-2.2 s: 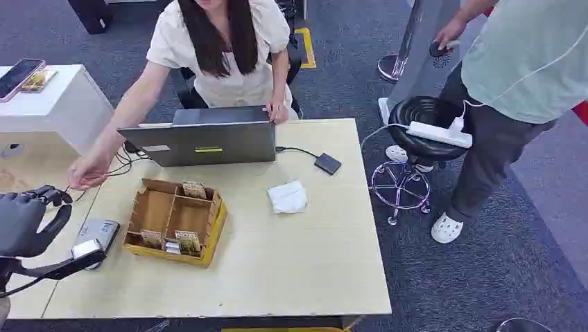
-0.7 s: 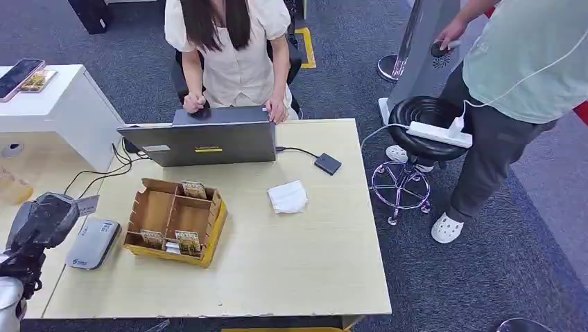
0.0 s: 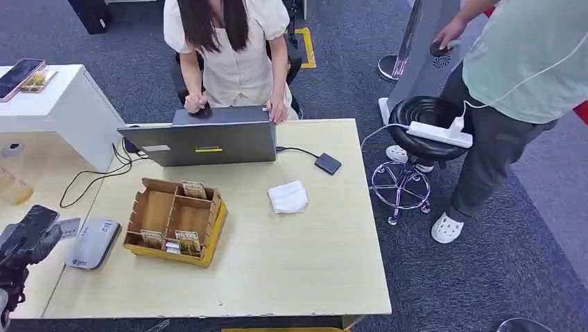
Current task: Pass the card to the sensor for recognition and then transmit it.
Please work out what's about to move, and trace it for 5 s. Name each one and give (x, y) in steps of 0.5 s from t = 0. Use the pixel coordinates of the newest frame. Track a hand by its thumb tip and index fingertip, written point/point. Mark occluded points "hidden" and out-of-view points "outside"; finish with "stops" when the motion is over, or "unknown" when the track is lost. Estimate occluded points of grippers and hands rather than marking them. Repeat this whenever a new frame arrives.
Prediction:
white ID card: (63, 229) (58, 240) (53, 240) (49, 248) (46, 264) (44, 265) (40, 255) (55, 267) (68, 263) (75, 249) (85, 248)
robot hand: (59, 229)/(54, 226) (53, 238)/(49, 234) (48, 238)/(43, 234) (44, 245)/(38, 241) (40, 260)/(35, 255) (38, 260)/(33, 254) (31, 251)/(27, 243) (49, 264)/(44, 255) (62, 259)/(58, 251) (69, 246)/(64, 239) (80, 246)/(75, 238)

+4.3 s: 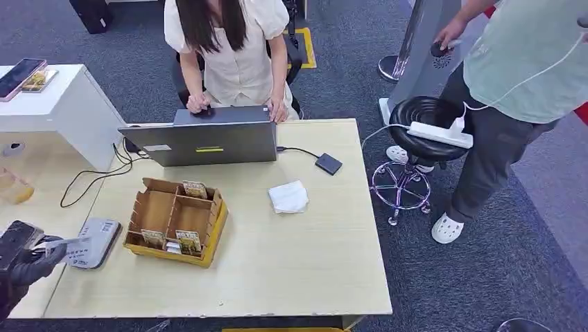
white ID card: (71, 249) (81, 249) (91, 248) (88, 242) (82, 234) (81, 237) (90, 236) (94, 237) (100, 238) stops
robot hand: (64, 247)/(60, 239) (76, 246)/(71, 238) (87, 245)/(81, 237) (84, 239)/(78, 231) (78, 232)/(72, 224) (75, 235)/(70, 227) (82, 238)/(77, 232) (86, 238)/(81, 233) (91, 240)/(86, 234) stops
standing person's right hand (as seen in image): outside outside (555, 8)/(540, 38) (557, 12)/(544, 42) (561, 17)/(549, 48) (558, 26)/(547, 56) (546, 36)/(539, 65) (530, 56)/(526, 82) (521, 64)/(518, 88) (524, 65)/(521, 90) (526, 63)/(524, 88)

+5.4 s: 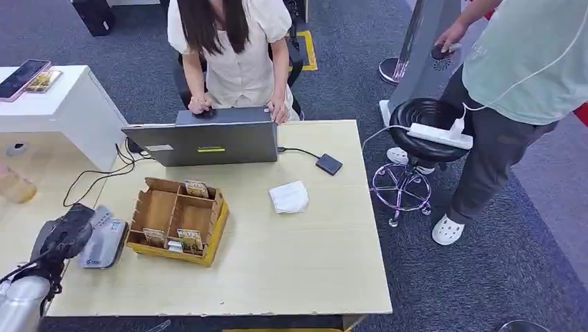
white ID card: (96, 221) (88, 145) (123, 133) (141, 136) (130, 128) (147, 74) (66, 58) (65, 66) (64, 72) stops
black computer mouse: (201, 110) hidden hidden hidden hidden hidden hidden hidden hidden hidden (188, 112)
robot hand: (90, 228)/(86, 222) (79, 154)/(74, 146) (116, 143)/(114, 136) (133, 147)/(129, 138) (122, 140)/(120, 131) (127, 145)/(85, 105) (119, 158)/(76, 105) (55, 181)/(59, 119) (11, 210)/(54, 141) (36, 243)/(82, 176) (106, 270)/(136, 212)
seated person's left hand (as seen in image): (211, 103)/(208, 110) (195, 97)/(187, 101) (159, 94)/(144, 105) (153, 124)/(162, 131) (139, 115)/(145, 120) (144, 71)/(148, 80) (73, 46)/(62, 45) (67, 49)/(61, 52) (78, 50)/(78, 55) (156, 75)/(151, 81) (187, 99)/(184, 106)

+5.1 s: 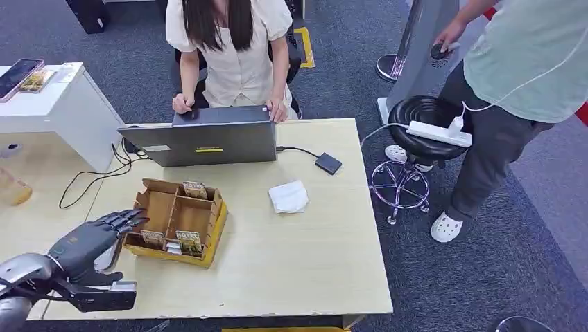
robot hand: (122, 275)/(149, 219) (148, 274)/(166, 218) (158, 268)/(172, 213) (164, 269)/(173, 213) (166, 279)/(175, 221) (176, 274)/(182, 216) (188, 265)/(189, 208) (196, 258)/(195, 201) (191, 253)/(192, 199) (185, 249)/(188, 196) (177, 244)/(183, 194)

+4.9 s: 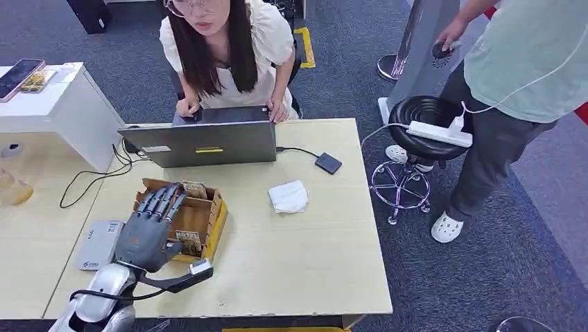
gold hotel card: (188, 242) (188, 242) (188, 242) (188, 242) (188, 242) (188, 243) (187, 244) (186, 246) (183, 253) (177, 259) (177, 259)
black computer mouse: (192, 114) (188, 111) (184, 108) (182, 106) hidden hidden hidden hidden hidden hidden hidden
robot hand: (181, 245)/(186, 194) (163, 243)/(174, 193) (145, 241)/(162, 192) (130, 240)/(153, 192) (121, 243)/(150, 196) (111, 247)/(146, 201) (98, 253)/(138, 207) (86, 260)/(130, 213) (77, 266)/(125, 219) (75, 272)/(123, 223) (60, 282)/(112, 232)
seated person's left hand (as seen in image): (197, 107)/(192, 115) (190, 105)/(185, 114) (184, 103)/(178, 113) (176, 103)/(169, 114) (165, 108)/(157, 115) (159, 111)/(150, 117) (161, 114)/(151, 119) (162, 117)/(152, 121) stops
seated person's right hand (as seen in image): (267, 107)/(271, 120) (267, 102)/(273, 117) (267, 97)/(275, 113) (270, 96)/(278, 112) (278, 101)/(285, 114) (270, 122)/(275, 133) (241, 167)/(242, 176) (212, 212)/(208, 220) (187, 244)/(183, 253) (183, 230)/(186, 240) (177, 198)/(182, 208)

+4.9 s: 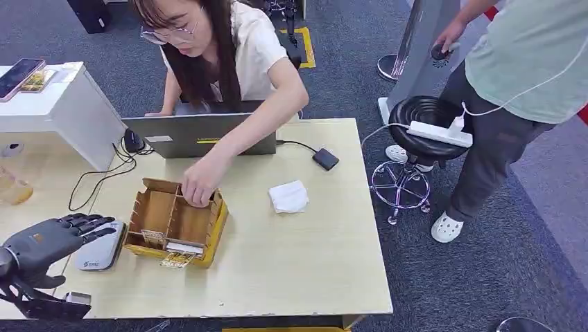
gold hotel card: (153, 239) (153, 239) (150, 242) (147, 244) (145, 246) stops
robot hand: (64, 280)/(116, 230) (42, 293)/(97, 238) (39, 300)/(95, 243) (37, 308)/(92, 248) (38, 315)/(93, 254) (47, 322)/(101, 260) (56, 329)/(108, 266) (83, 331)/(120, 275) (122, 330)/(145, 260) (153, 321)/(160, 255) (177, 307)/(172, 244)
seated person's right hand (as seen in image): (186, 191)/(190, 201) (141, 227)/(147, 237) (137, 233)/(143, 244) (133, 239)/(139, 251) (154, 225)/(160, 237) (211, 178)/(219, 190) (269, 132)/(277, 143) (291, 116)/(301, 127) (299, 129)/(309, 138) stops

